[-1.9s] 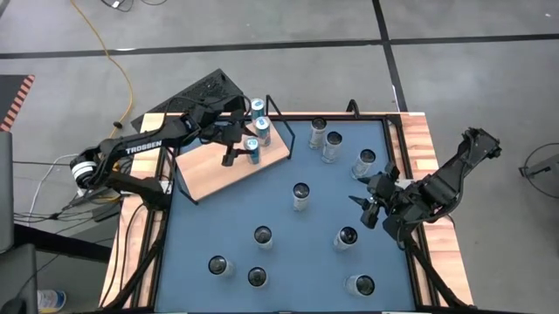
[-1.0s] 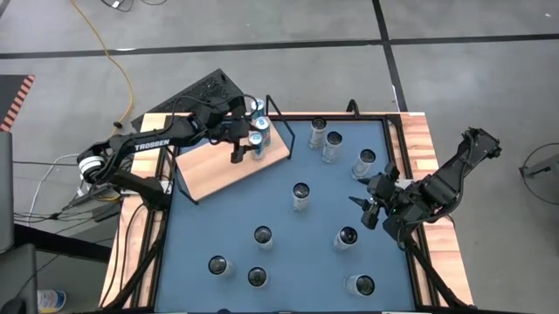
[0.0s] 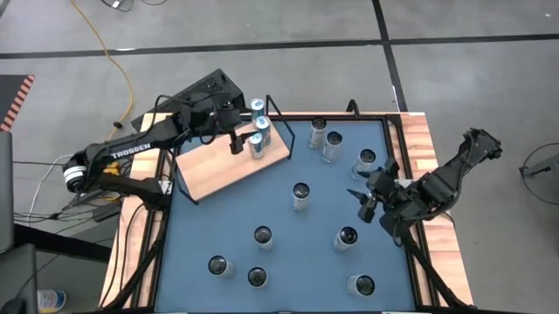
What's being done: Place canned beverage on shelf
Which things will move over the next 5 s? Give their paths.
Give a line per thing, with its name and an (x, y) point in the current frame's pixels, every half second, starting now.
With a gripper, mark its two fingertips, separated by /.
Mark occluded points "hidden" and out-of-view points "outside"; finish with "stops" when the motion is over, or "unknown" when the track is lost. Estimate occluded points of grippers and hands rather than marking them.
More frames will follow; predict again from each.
robot's left gripper: (253, 111)/(259, 130) (247, 108)/(253, 127) (230, 105)/(237, 126) stops
robot's right gripper: (347, 186)/(356, 171) (305, 154)/(309, 138) (274, 127)/(276, 122) (259, 133)/(259, 133) (259, 131)/(259, 131) (261, 123)/(261, 123) (262, 124)/(262, 124) (264, 126)/(264, 126) (263, 127)/(263, 127) (267, 122)/(267, 122) (261, 127)/(261, 127)

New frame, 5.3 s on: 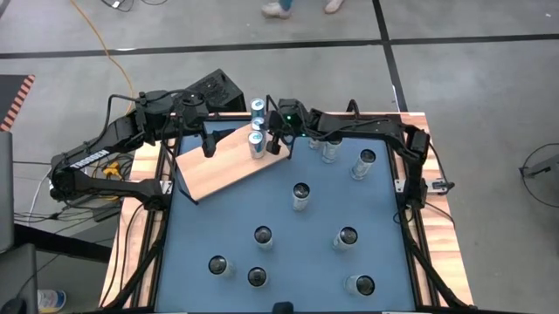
robot's left gripper: (228, 108)/(235, 128) (228, 111)/(236, 130) (232, 114)/(242, 131) (232, 113)/(243, 129) (233, 113)/(244, 130) (239, 113)/(245, 121) (239, 114)/(239, 114) (244, 117)/(244, 117) (251, 122)/(251, 122) (256, 121)/(256, 121) (249, 117)/(249, 117)
robot's right gripper: (262, 127)/(262, 127) (268, 120)/(268, 120) (269, 116)/(269, 116) (262, 127)/(263, 115) (262, 119)/(266, 104) (288, 108)/(293, 90) (320, 100)/(326, 85) (322, 107)/(326, 94) (323, 110)/(326, 98) (324, 113)/(327, 101) (325, 120)/(327, 108)

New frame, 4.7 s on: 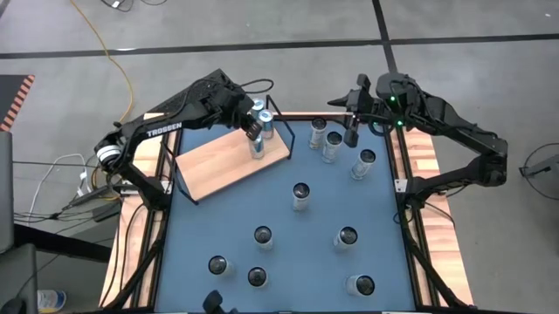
robot's left gripper: (256, 121)/(256, 121) (250, 109)/(250, 109) (249, 115)/(249, 115) (263, 135)/(265, 144) (254, 122)/(263, 136) (254, 127)/(264, 140) (256, 129)/(266, 142) (256, 132)/(266, 144) (258, 140)/(263, 148) (260, 136)/(264, 145) (256, 130)/(262, 144)
robot's right gripper: (324, 116)/(327, 104) (324, 123)/(327, 111) (326, 137)/(327, 125) (325, 143)/(326, 131) (325, 143)/(326, 131) (327, 144)/(327, 132) (328, 147)/(328, 136) (329, 150)/(329, 138) (330, 151)/(330, 139) stops

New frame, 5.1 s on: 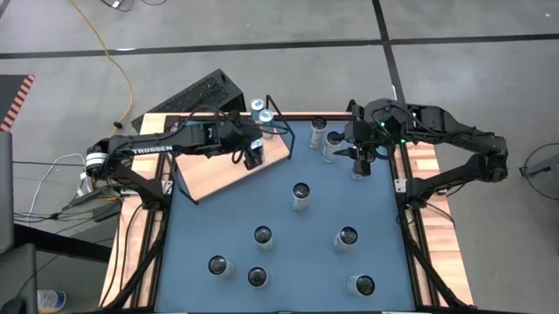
blue and silver beverage can: (258, 152) (258, 152) (258, 152) (260, 154) (265, 156) (266, 153) (266, 149) stops
robot's left gripper: (253, 129)/(261, 145) (253, 132)/(262, 148) (254, 137)/(262, 153) (258, 139)/(263, 151) (267, 142)/(268, 156) (270, 140)/(268, 153) (268, 136)/(267, 149) (267, 135)/(266, 148) (267, 131)/(266, 148) (259, 118)/(261, 136) (238, 132)/(240, 154)
robot's right gripper: (333, 153)/(333, 142) (333, 153)/(333, 142) (333, 153)/(333, 142) (333, 153)/(333, 142) (333, 153)/(333, 142) (332, 159)/(331, 148) (329, 158)/(328, 147) (329, 158)/(328, 147) (328, 157)/(328, 146) (314, 158)/(313, 146) (265, 147)/(265, 135)

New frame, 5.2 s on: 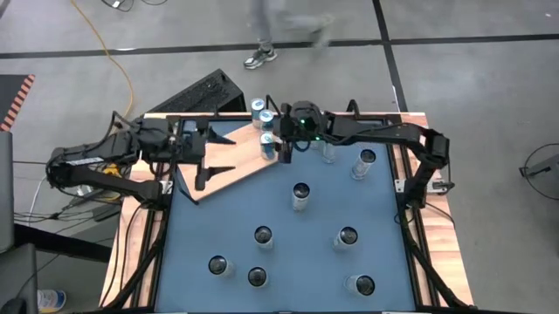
robot's left gripper: (236, 144)/(236, 166) (243, 153)/(242, 175) stops
robot's right gripper: (261, 143)/(263, 127) (261, 149)/(263, 131) (263, 147)/(266, 130) (265, 148)/(267, 131) (261, 145)/(265, 128) (259, 144)/(262, 127) (260, 145)/(263, 128) (261, 146)/(264, 131) (264, 145)/(266, 134) (269, 147)/(270, 136) (274, 143)/(274, 133)

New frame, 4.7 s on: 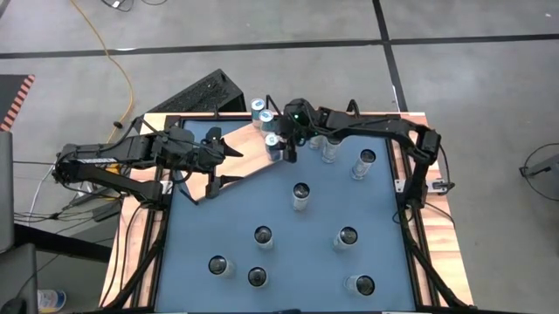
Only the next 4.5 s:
robot's left gripper: (243, 156)/(244, 176) (243, 156)/(244, 176) (243, 156)/(244, 176) (243, 156)/(244, 176) (243, 156)/(244, 176) (243, 156)/(244, 176) (243, 156)/(244, 176) (243, 156)/(244, 176) (243, 156)/(244, 176) (239, 136)/(246, 155)
robot's right gripper: (272, 146)/(273, 135) (273, 143)/(273, 132) (273, 145)/(274, 131) (274, 142)/(274, 129) (274, 143)/(275, 129) (274, 143)/(275, 129) (275, 143)/(276, 129) (276, 140)/(276, 124) (274, 132)/(275, 115) (270, 120)/(274, 103)

